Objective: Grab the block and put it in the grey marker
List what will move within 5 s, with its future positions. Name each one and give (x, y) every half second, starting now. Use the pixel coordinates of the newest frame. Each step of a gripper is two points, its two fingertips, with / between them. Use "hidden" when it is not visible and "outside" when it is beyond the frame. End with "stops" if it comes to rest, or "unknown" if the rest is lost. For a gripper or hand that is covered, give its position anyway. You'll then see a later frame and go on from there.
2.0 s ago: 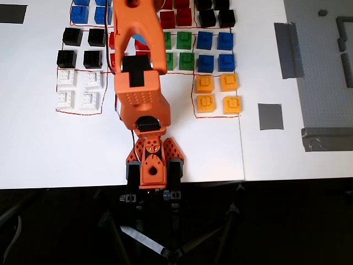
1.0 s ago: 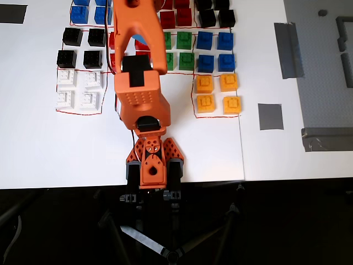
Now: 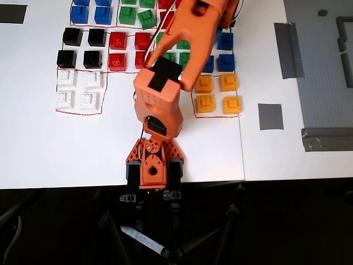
robot gripper: (202, 36)/(205, 30) (216, 42)/(221, 32) (223, 50)/(231, 36) (224, 58)/(234, 41) (222, 65)/(234, 46) (225, 66)/(236, 48) (224, 70)/(235, 53) (222, 73)/(231, 56) (223, 69)/(231, 54) (224, 51)/(232, 36) (247, 56)/(257, 44)

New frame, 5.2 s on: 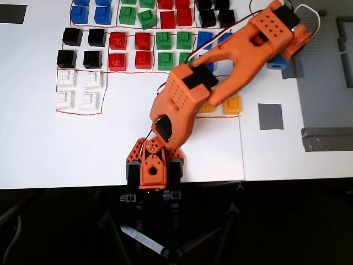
blue block: hidden (286, 98) (275, 112) (275, 114) (274, 115) hidden hidden (274, 116) stops
robot gripper: (261, 65)/(274, 54) (277, 102)/(294, 96) (268, 115)/(284, 109) (267, 116)/(284, 111) (266, 118)/(285, 112) (269, 120)/(290, 114) (274, 124)/(299, 118) (236, 60)/(249, 43) (170, 36)/(173, 16) (145, 32)/(144, 13) (141, 31)/(140, 12)

